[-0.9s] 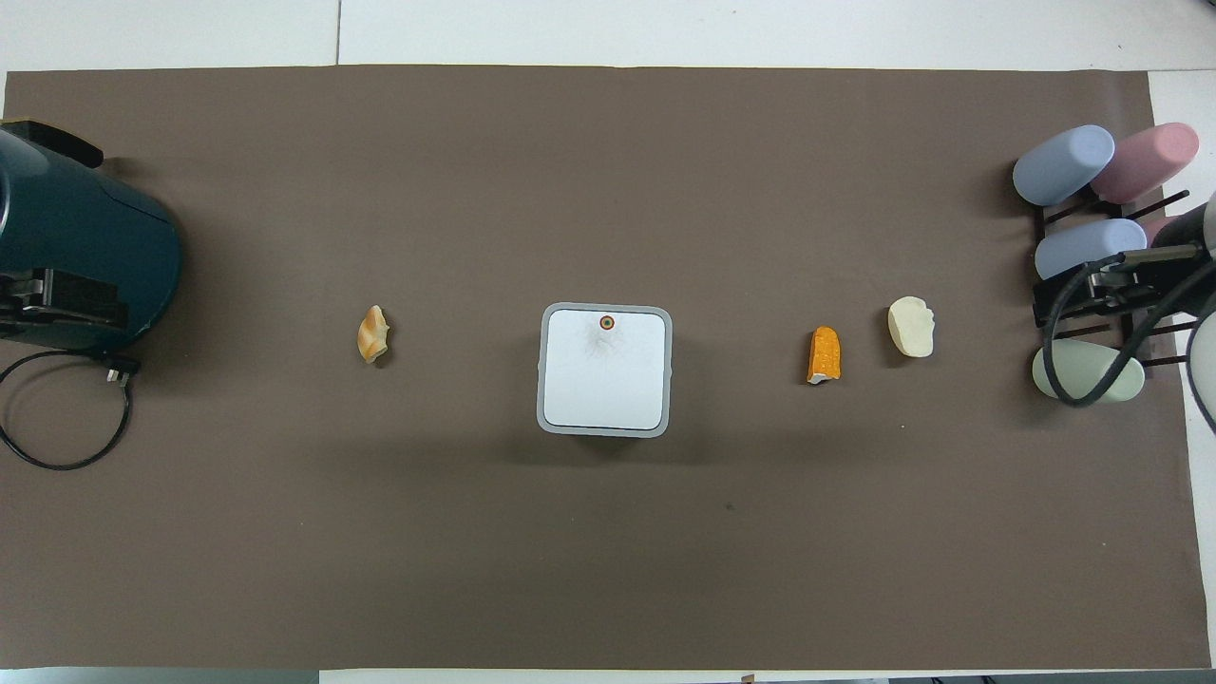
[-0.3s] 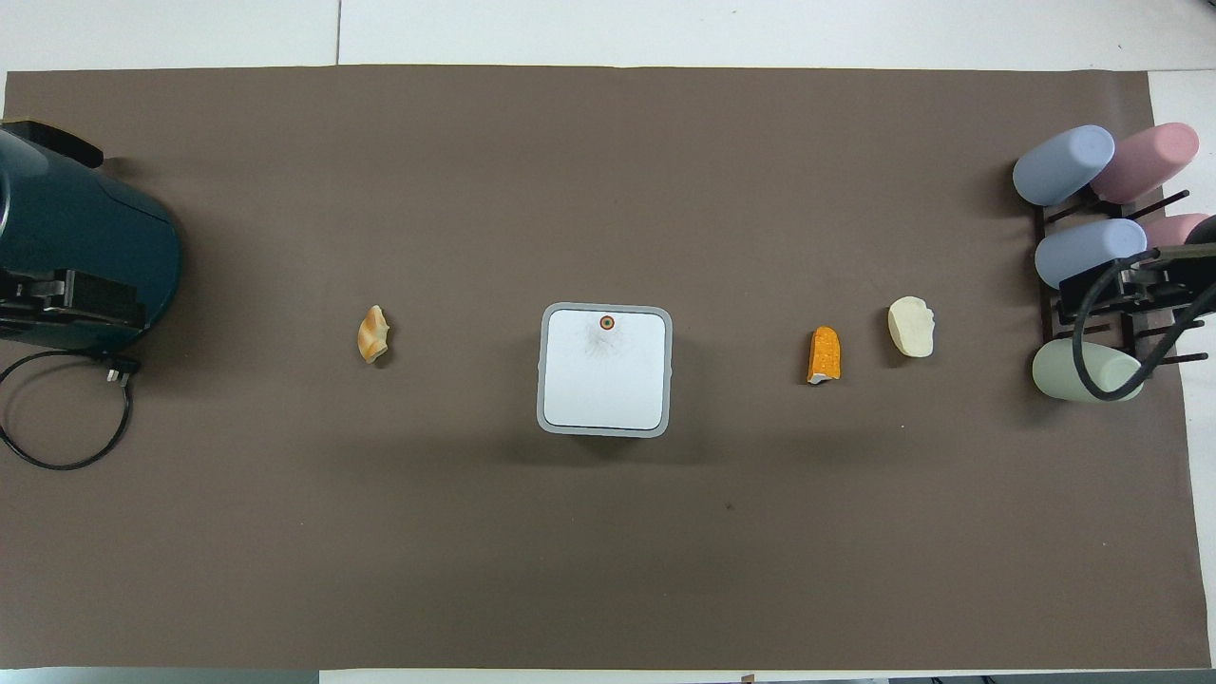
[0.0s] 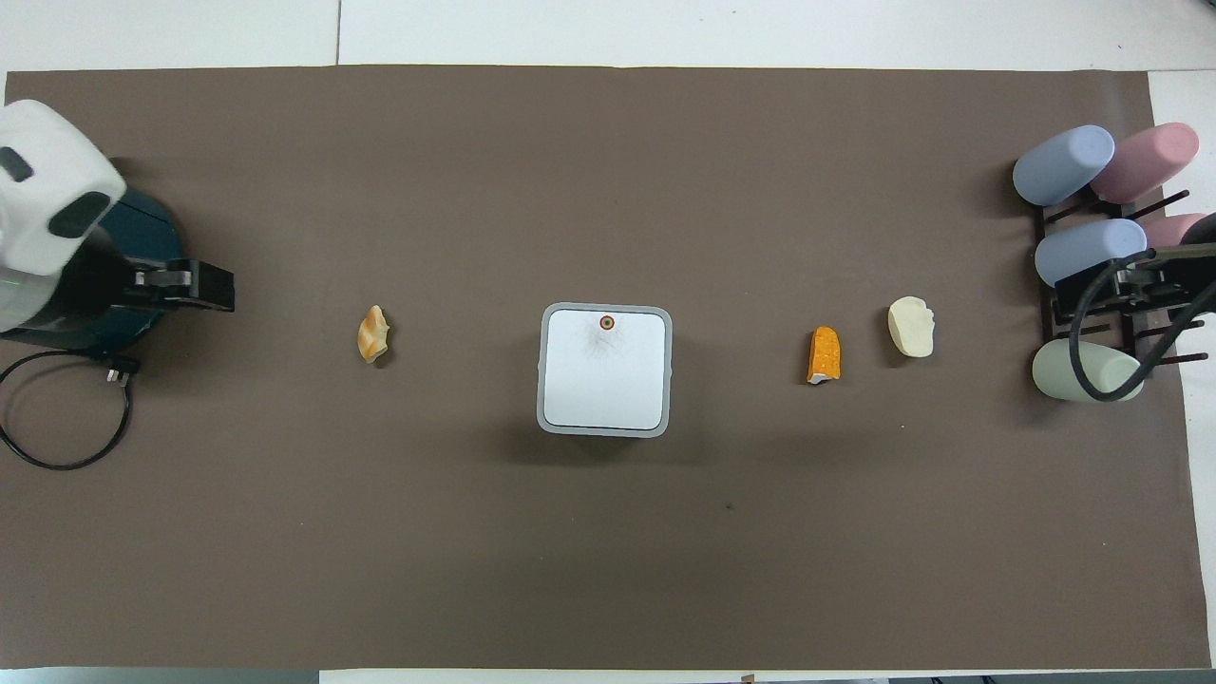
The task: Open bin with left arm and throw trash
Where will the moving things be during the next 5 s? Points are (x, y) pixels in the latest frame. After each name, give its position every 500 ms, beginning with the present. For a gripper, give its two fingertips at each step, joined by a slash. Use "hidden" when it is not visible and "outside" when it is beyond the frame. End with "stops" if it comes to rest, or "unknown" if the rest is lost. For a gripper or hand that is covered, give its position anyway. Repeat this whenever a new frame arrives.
white bin lid: (604, 371) (604, 371) (604, 371) (604, 371) (604, 371) (604, 378) (603, 401) (602, 414) stops
cream dumpling: (910, 327) (910, 327) (910, 327) (910, 327) (906, 327) (903, 327) (731, 361) (621, 384) (595, 379) (576, 395) (572, 399)
left gripper: (232, 287)/(232, 298) (426, 285)/(426, 295) (576, 310)/(576, 320) (628, 330)/(628, 339) (622, 351)/(622, 361) (593, 386)/(591, 395) (365, 344)/(364, 355) (182, 306)/(182, 318) (168, 266)/(166, 279) (294, 284)/(292, 303) (372, 315)/(367, 345)
right gripper: (1056, 291)/(1056, 304) (1045, 289)/(1045, 302) (937, 275)/(941, 295) (894, 317)/(924, 330) (887, 325)/(925, 332) (885, 325)/(923, 332) (713, 348)/(743, 364) (606, 365)/(631, 385) (584, 360)/(608, 381) (575, 347)/(604, 375) (686, 298)/(708, 322)

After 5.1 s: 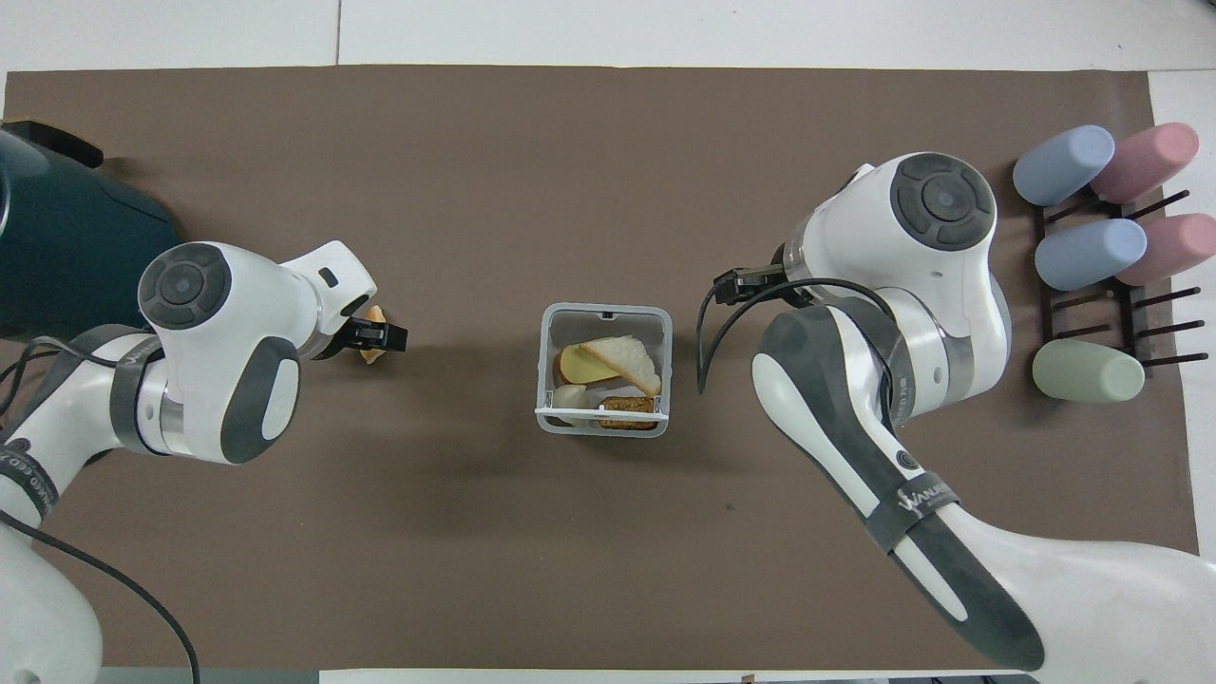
golden pastry piece: (372, 334) (380, 332) (407, 296) hidden (589, 371) (576, 365) stops
orange corn piece: hidden (823, 355) (823, 355) (823, 355) hidden hidden (629, 384) (604, 391) stops
left gripper: (388, 323)/(382, 357) (392, 324)/(386, 349) (426, 290)/(424, 315) (582, 331)/(577, 356) (574, 332)/(569, 361) (427, 292)/(427, 322) (253, 279)/(253, 312) (144, 283)/(144, 315) (143, 282)/(143, 317) stops
right gripper: (726, 281)/(745, 304) (790, 318)/(824, 336) (804, 344)/(843, 355) (808, 352)/(838, 357) (806, 342)/(836, 349) (757, 331)/(787, 344) (612, 369)/(642, 386) (585, 366)/(620, 387) (640, 316)/(667, 343) (856, 268)/(861, 302) (992, 283)/(998, 317)

